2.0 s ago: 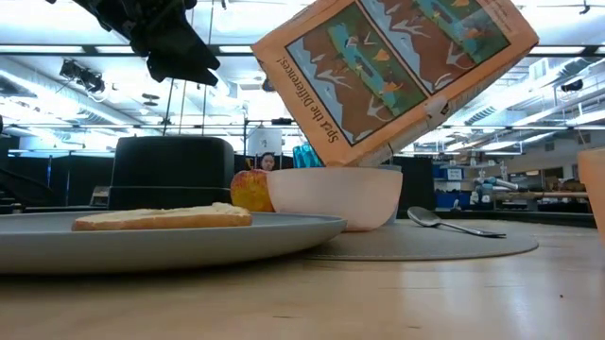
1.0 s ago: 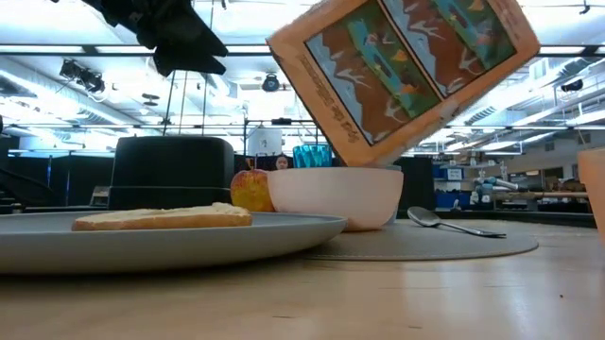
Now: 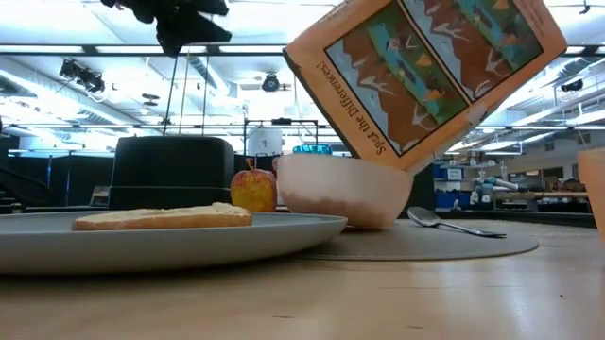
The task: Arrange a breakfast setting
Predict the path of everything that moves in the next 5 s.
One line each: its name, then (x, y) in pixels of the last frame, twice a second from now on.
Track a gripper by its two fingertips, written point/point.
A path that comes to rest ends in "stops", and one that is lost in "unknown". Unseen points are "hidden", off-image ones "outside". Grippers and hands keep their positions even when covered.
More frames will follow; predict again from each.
orange cereal box: (424, 48) (423, 21) (452, 21) (462, 12) (462, 0) (462, 0) (456, 0) (445, 0) (429, 0) (416, 11) (410, 22)
robot's left gripper: (231, 37)/(227, 14) (230, 19)/outside (233, 9)/outside outside (278, 6)/outside outside outside outside outside (353, 4)/outside outside
robot's right gripper: outside outside outside/(501, 5) outside outside outside outside outside outside/(473, 13) outside/(461, 20) outside/(435, 16)

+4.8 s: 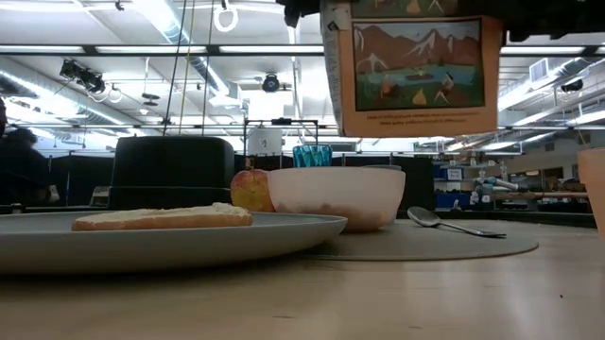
orange cereal box: (409, 22) (410, 24) (424, 21) (460, 46) (474, 114) (469, 141) (463, 142) stops
robot's left gripper: outside outside (315, 2)/outside (265, 16)/outside (282, 9)/outside outside outside (293, 12)/outside (291, 17)/outside (235, 76)/(232, 65) (184, 108)/(178, 98)
robot's right gripper: (457, 9)/(442, 31) (439, 6)/(429, 20) outside (470, 40)/(470, 40) (478, 105)/(478, 105) (467, 137)/(475, 138) (472, 116)/(492, 120) (475, 60)/(491, 67) outside/(449, 5) (463, 30)/(449, 48) (493, 52)/(480, 61)

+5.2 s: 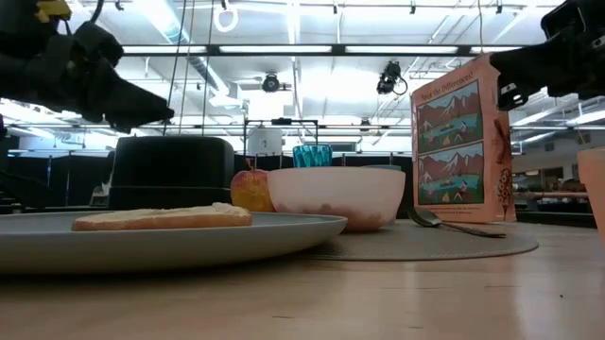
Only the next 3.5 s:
robot's left gripper: (175, 112)/(168, 103) (154, 90)/(151, 88) (141, 74)/(141, 74) (144, 84)/(142, 84) stops
robot's right gripper: (492, 62)/(491, 63) (483, 79)/(483, 79) (484, 78)/(483, 78) (483, 75)/(482, 75) stops

